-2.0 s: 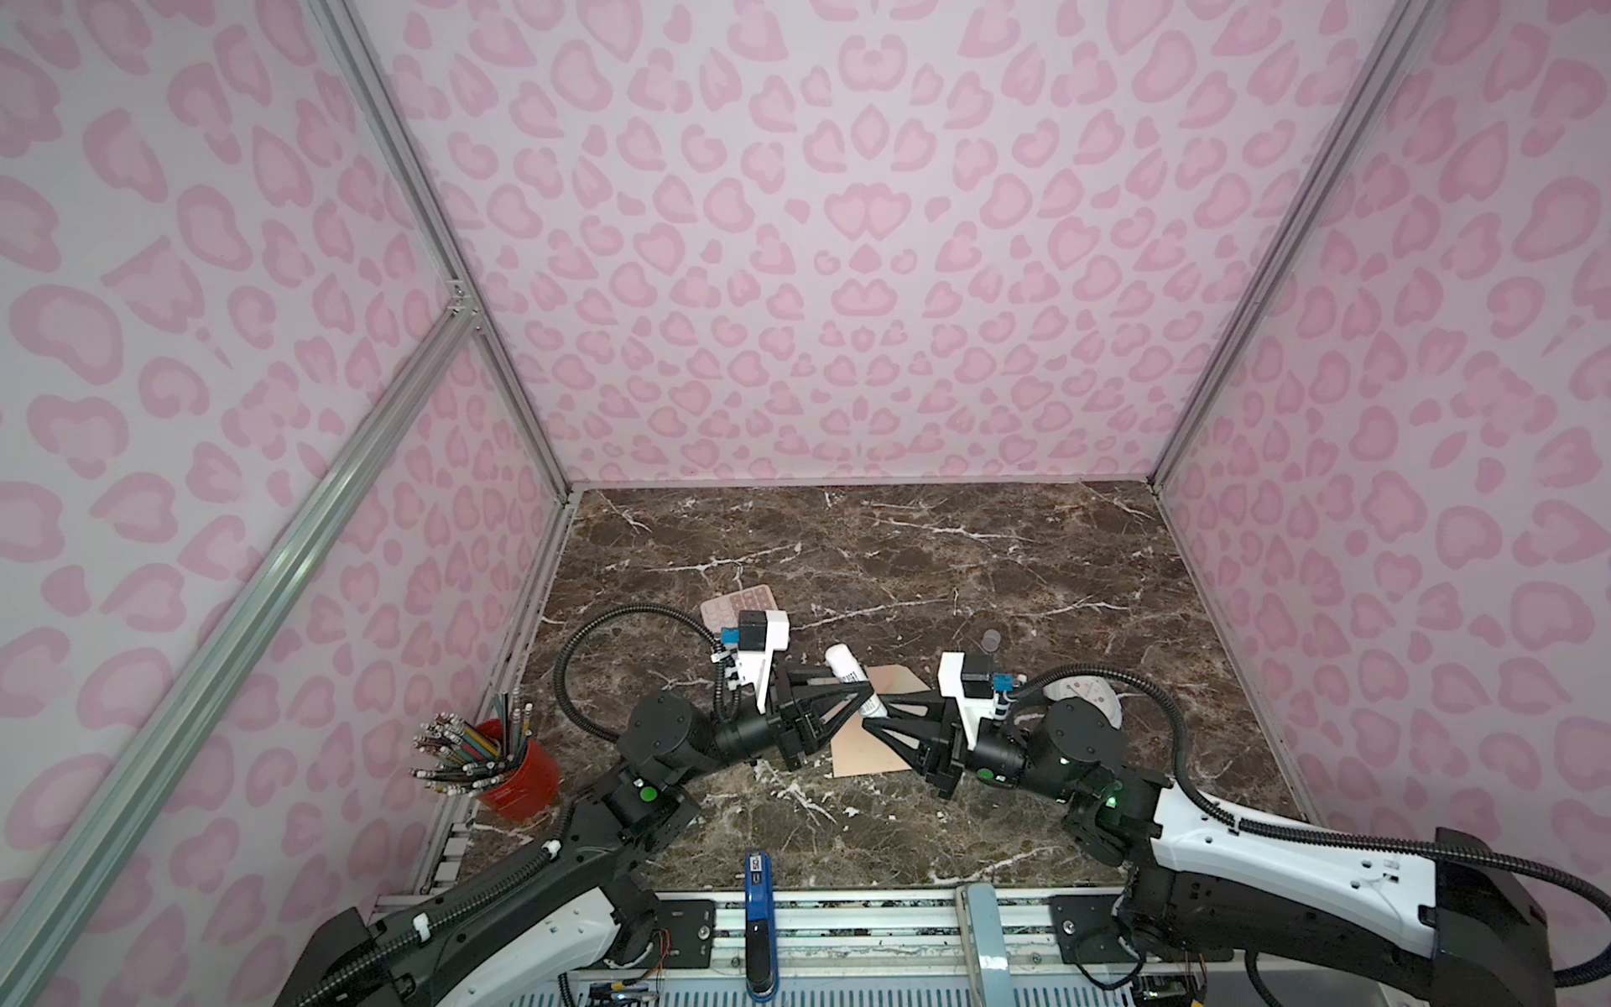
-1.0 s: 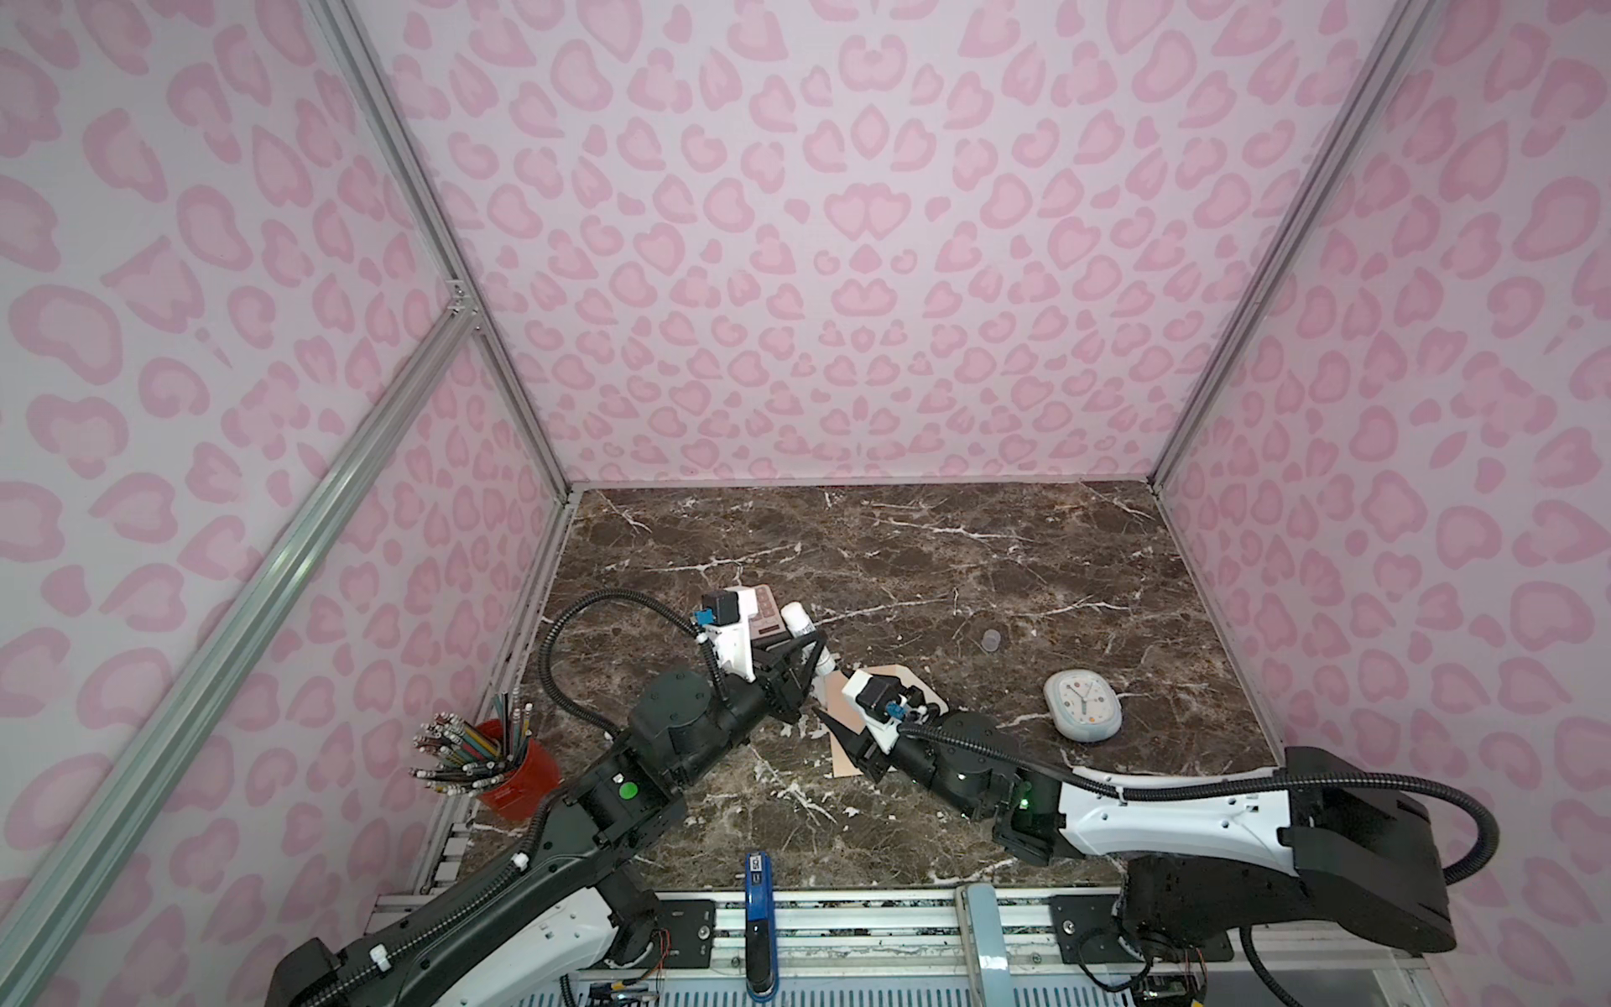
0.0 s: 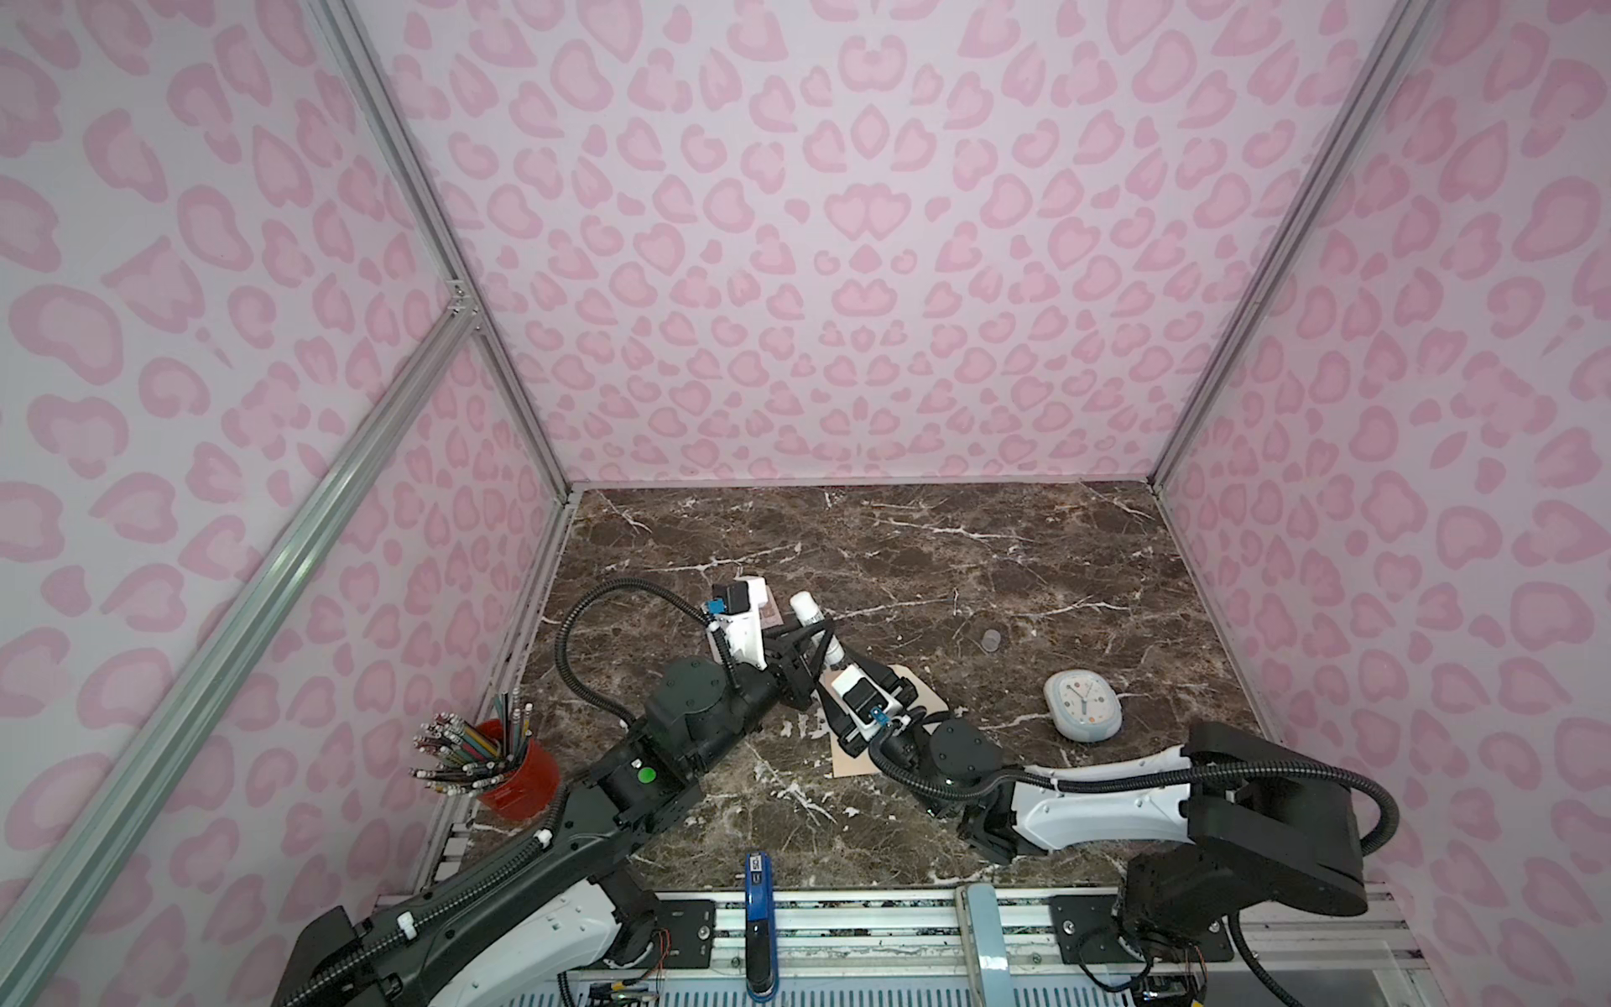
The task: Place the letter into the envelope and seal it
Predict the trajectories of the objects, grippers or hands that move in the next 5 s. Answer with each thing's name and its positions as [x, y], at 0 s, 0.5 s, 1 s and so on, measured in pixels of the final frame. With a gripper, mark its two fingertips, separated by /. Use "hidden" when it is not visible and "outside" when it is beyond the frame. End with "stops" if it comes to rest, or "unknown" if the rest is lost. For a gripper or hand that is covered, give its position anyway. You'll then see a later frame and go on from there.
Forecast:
white glue stick: [818, 629] [823, 632] [831, 637] [840, 653] [846, 675] [856, 677] [859, 676] [862, 669] [865, 666] stops
robot's left gripper: [819, 619]/[833, 622] [821, 623]/[835, 626] [829, 622]/[842, 625] [849, 643]/[858, 652] [857, 648]/[871, 668] [855, 647]/[866, 661] [861, 651]/[868, 658] [859, 637]/[864, 641] stops
robot's right gripper: [811, 673]/[839, 647] [820, 658]/[837, 644] [830, 655]/[840, 646] [843, 681]/[850, 669] [850, 703]/[856, 691] [860, 710]/[867, 698] [863, 725]/[878, 694] [865, 712]/[892, 673] [852, 685]/[874, 657] [856, 671]/[869, 655] [854, 666]/[868, 651]

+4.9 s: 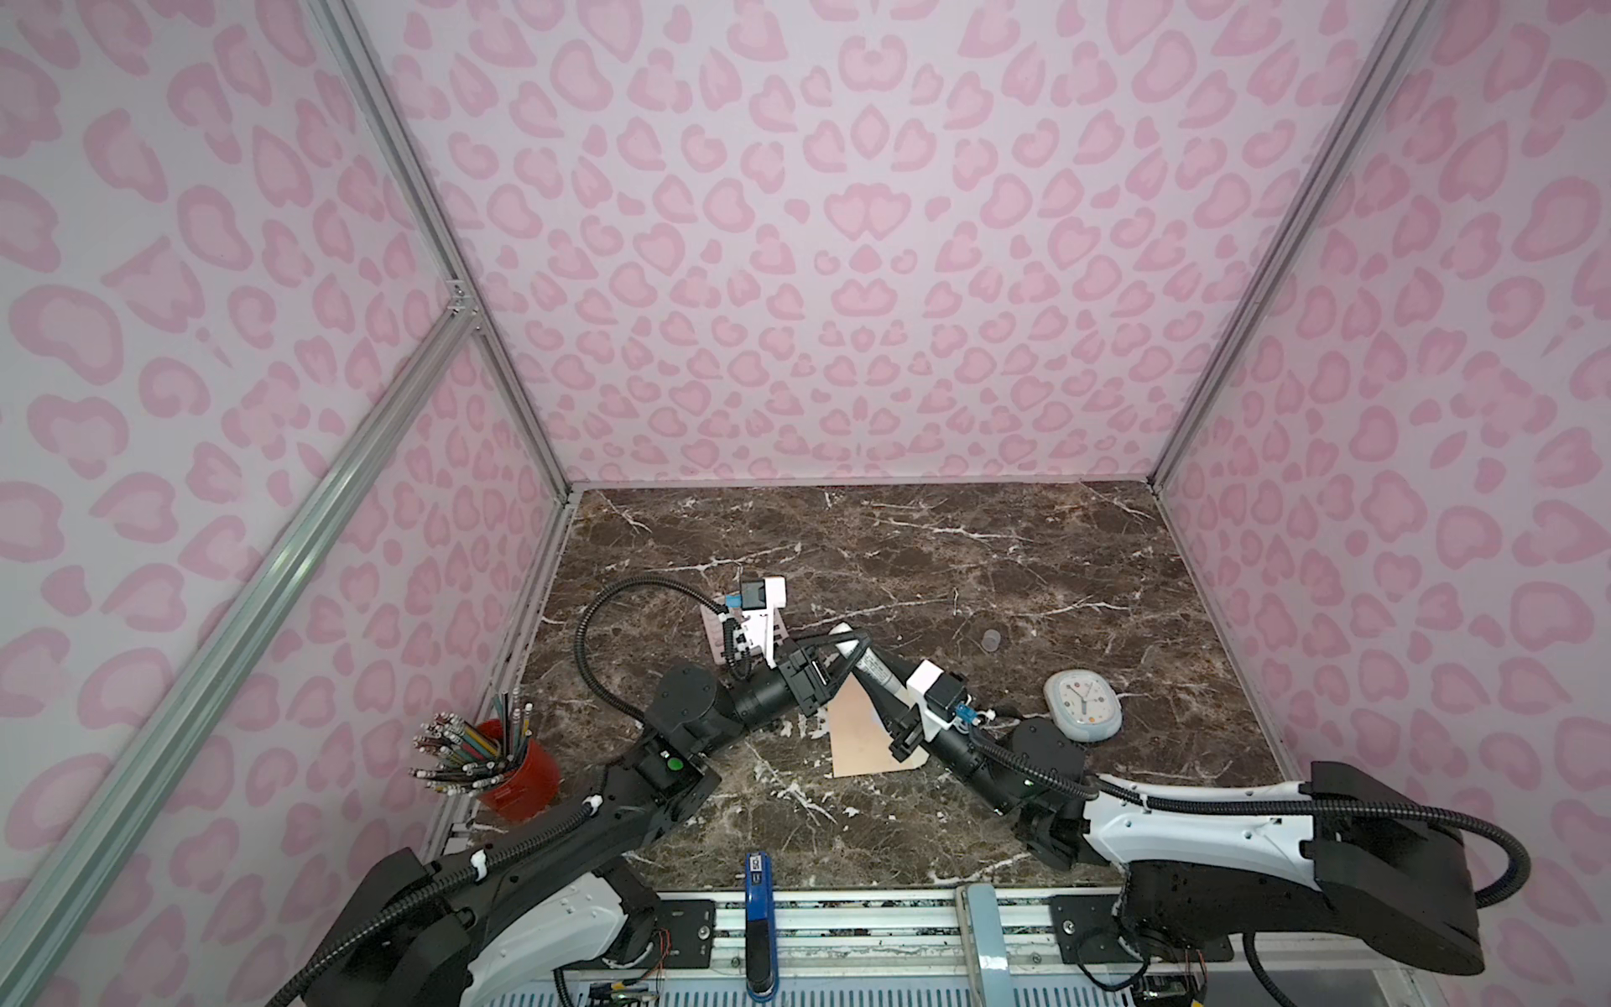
white glue stick: [871, 665] [893, 646] [912, 631] [896, 644] hidden hidden [875, 691] stops
robot's left gripper: [866, 634]/[871, 638] [845, 630]/[867, 646] [786, 651]/[825, 659] [819, 707]/[822, 708] [833, 716]/[835, 716] [844, 724]/[845, 724] stops
robot's right gripper: [854, 667]/[868, 652] [868, 655]/[882, 641] [900, 634]/[914, 625] [885, 677]/[899, 672] [863, 688]/[878, 685] [861, 690]/[876, 687] [861, 703]/[876, 700] [857, 708]/[872, 706] stops

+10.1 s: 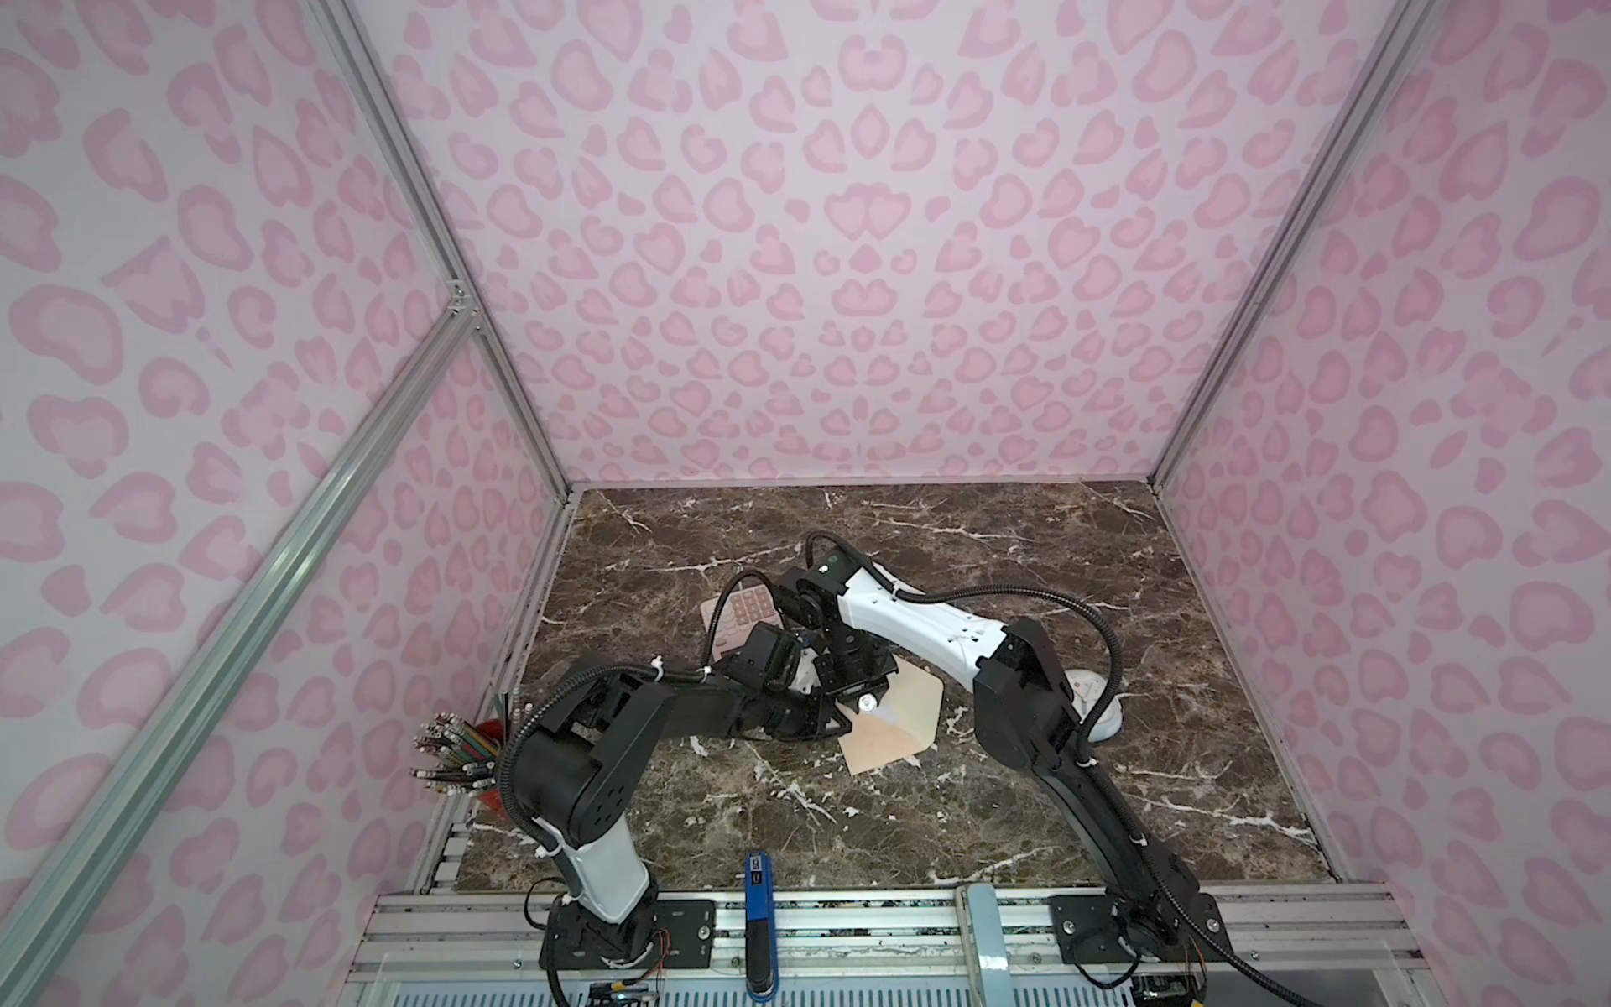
white glue stick: [863, 692] [871, 697] [882, 678] [920, 666] [924, 652] [902, 642] [877, 637] [869, 642] [863, 662] stops
robot's left gripper: [847, 731]/[849, 731] [847, 731]/[849, 731] [847, 731]/[849, 731] [837, 723]/[839, 722] [825, 687]/[838, 686] [807, 660]/[834, 662] [829, 635]/[856, 640] [848, 623]/[870, 628] [861, 626]/[869, 628] [862, 628]/[872, 630] [865, 638]/[875, 641]
robot's right gripper: [859, 712]/[873, 707] [866, 714]/[879, 708] [872, 692]/[887, 688] [904, 683]/[919, 681] [918, 667]/[933, 666] [888, 644]/[899, 642] [863, 638]/[873, 631] [854, 644]/[864, 635] [849, 662]/[859, 651] [850, 680]/[865, 662] [850, 690]/[863, 676]

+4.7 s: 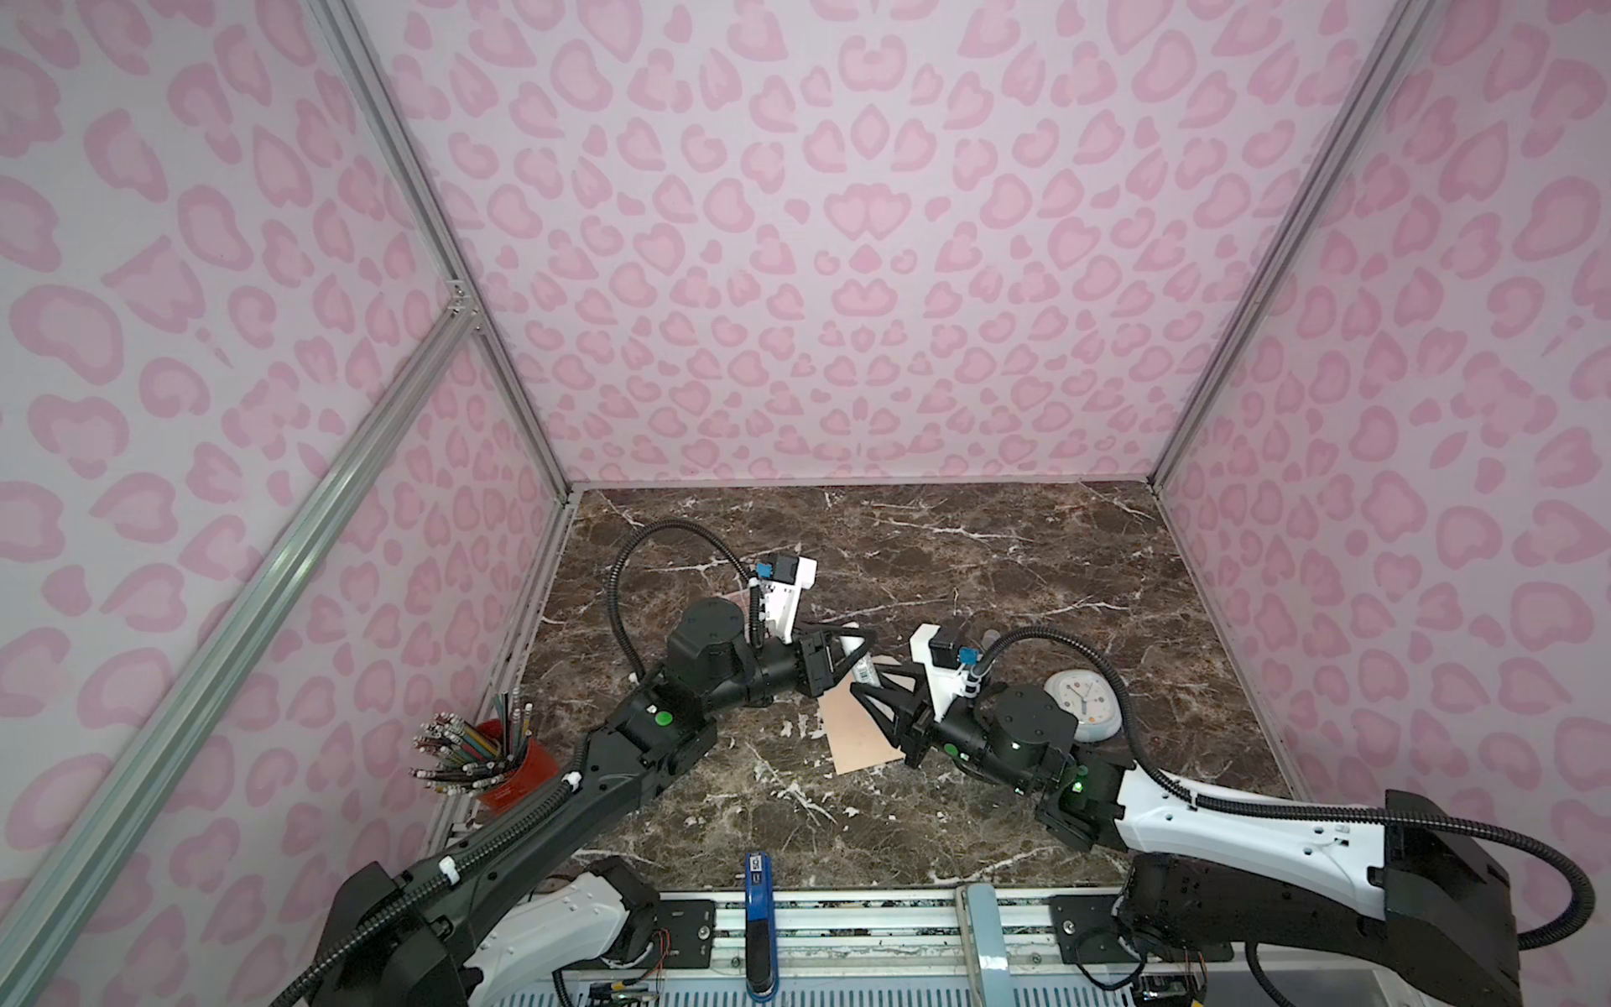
white glue stick: [861, 662] [861, 664] [862, 657] [863, 649] [838, 645] [821, 682] [821, 712] stops
robot's left gripper: [864, 631]/[874, 634] [866, 640]/[876, 644] [864, 642]/[885, 651] [876, 640]/[885, 645] [836, 616]/[848, 619] [826, 685]/[839, 684] [828, 708]/[841, 706] stops
robot's right gripper: [852, 687]/[865, 671] [848, 694]/[860, 679] [853, 682]/[862, 673] [858, 669]/[866, 661] [887, 670]/[912, 653] [968, 646]/[974, 646] [961, 689]/[966, 689] [947, 698]/[951, 699] [940, 699]/[944, 699] [929, 700]/[933, 700] [924, 689]/[938, 689]

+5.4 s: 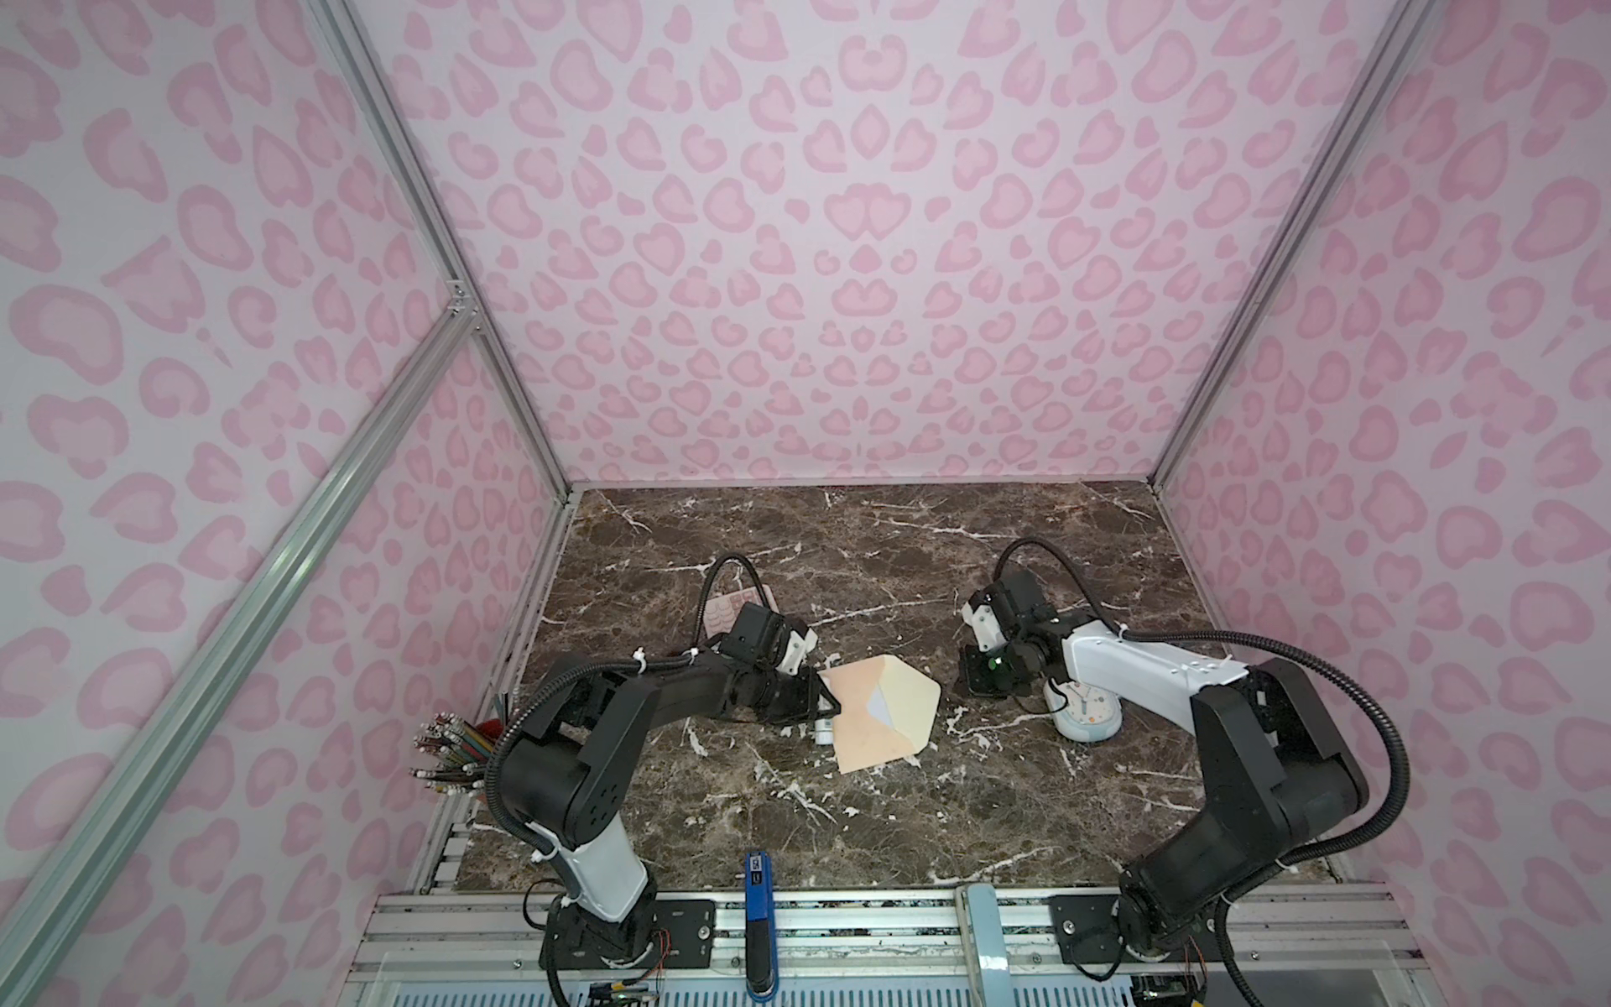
robot's right gripper: [957, 688]/[957, 689] [939, 702]/[939, 702] [909, 703]/[909, 703] [889, 703]/[890, 703] [882, 707]/[882, 707] [891, 700]/[893, 700] [874, 709]/[874, 708] [870, 712]/[871, 712] [869, 715]/[872, 714] stops

